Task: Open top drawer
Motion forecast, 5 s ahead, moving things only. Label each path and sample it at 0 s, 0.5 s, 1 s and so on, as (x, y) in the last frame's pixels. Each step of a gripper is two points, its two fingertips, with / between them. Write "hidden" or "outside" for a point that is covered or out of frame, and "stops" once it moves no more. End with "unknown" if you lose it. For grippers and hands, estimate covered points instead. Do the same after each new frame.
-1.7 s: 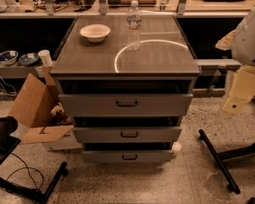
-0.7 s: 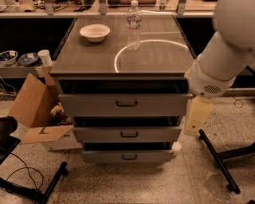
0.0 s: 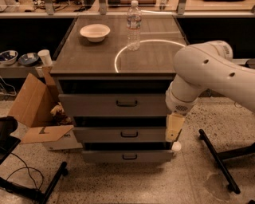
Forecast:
gray top drawer: (126, 98) (126, 98) (126, 98) (126, 98) (126, 100) (126, 101) (126, 103) (126, 106) stops
robot gripper with yellow fingers: (170, 141)/(169, 128) (167, 137)/(165, 124) (164, 133)/(163, 120) (161, 129)/(160, 117) (160, 125)/(159, 116) (160, 119)/(160, 114) (162, 114)/(161, 111) (162, 115)/(162, 111) (161, 118)/(161, 113) (160, 120)/(160, 113) (161, 131)/(161, 117)

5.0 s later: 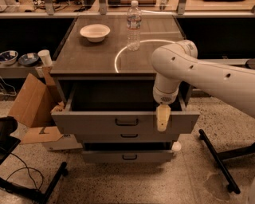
gray top drawer: (126, 108) (126, 108) (126, 110) (126, 115) (127, 122) (126, 123) (126, 125) (126, 126) (126, 129) (126, 131) (126, 133)
robot gripper with yellow fingers: (161, 131)/(161, 117) (162, 137)/(161, 124) (162, 139)/(161, 130) (164, 141)/(163, 136) (167, 147)/(167, 143) (168, 150)/(168, 146) (169, 153)/(169, 149) (170, 156)/(169, 152) (171, 161)/(171, 157) (173, 165)/(172, 161) (174, 169)/(173, 164)

